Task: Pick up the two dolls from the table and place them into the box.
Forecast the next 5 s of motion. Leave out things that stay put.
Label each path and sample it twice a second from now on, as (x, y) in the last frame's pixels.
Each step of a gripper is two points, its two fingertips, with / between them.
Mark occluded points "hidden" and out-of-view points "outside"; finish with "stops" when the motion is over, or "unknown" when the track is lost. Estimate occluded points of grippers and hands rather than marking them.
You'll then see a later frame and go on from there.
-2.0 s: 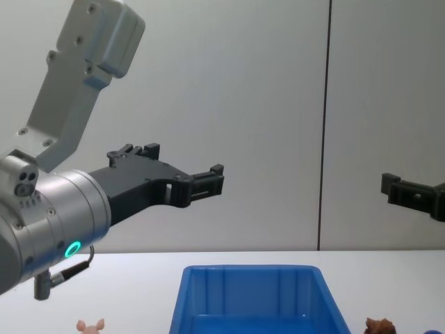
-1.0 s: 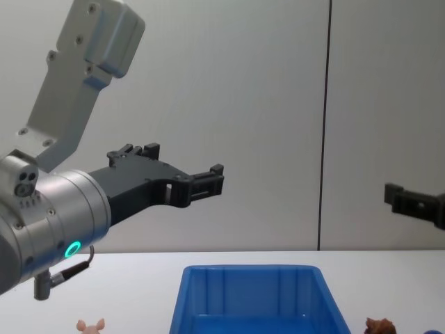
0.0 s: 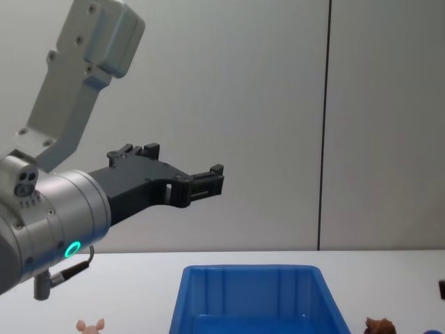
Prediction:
blue rubber duck: (435, 333) (435, 333) (435, 333) (435, 333) (429, 332) (411, 280) (363, 230) (301, 249) (286, 333) hidden hidden
right gripper: (443, 289)/(444, 270) (438, 327)/(444, 305) outside outside outside (394, 269)/(416, 256) (355, 237)/(380, 227) (295, 259)/(317, 246) (271, 277)/(305, 254) (307, 266)/(349, 241) (361, 287)/(403, 263)

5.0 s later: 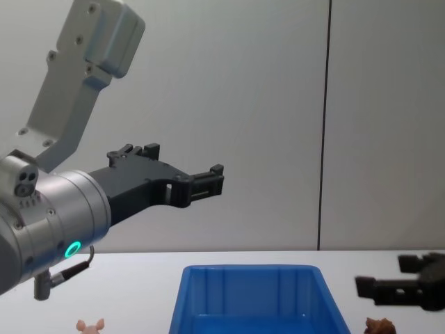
brown toy lion: (382, 331) (382, 331) (382, 331) (382, 331) (369, 331) (385, 323) (373, 250) (321, 229) (273, 321) (240, 327) (240, 327)
right gripper: (361, 287)/(403, 263) (394, 333)/(437, 311) outside outside outside (394, 333)/(419, 333) (374, 269)/(396, 258) (323, 232)/(345, 222) (287, 253)/(312, 242) (284, 257)/(327, 240) (335, 256)/(378, 241)

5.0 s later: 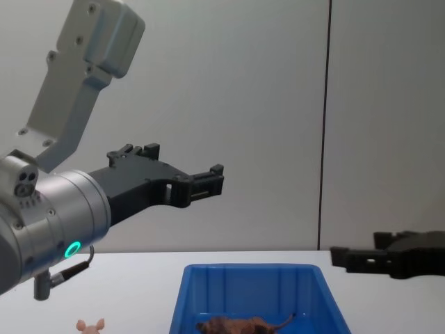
pink toy pig: (90, 332) (90, 332) (90, 332) (90, 332) hidden hidden hidden (93, 318) (100, 285) (129, 239) (188, 206)
left gripper: (154, 150)/(218, 171) (142, 152)/(207, 175) (88, 191)/(158, 214) (51, 250)/(124, 272) (43, 284)/(116, 306) outside outside outside outside (108, 246)/(136, 257) (166, 212)/(194, 223)
right gripper: (335, 256)/(378, 241) (359, 257)/(403, 241) (366, 257)/(409, 241) (368, 257)/(411, 241) stops

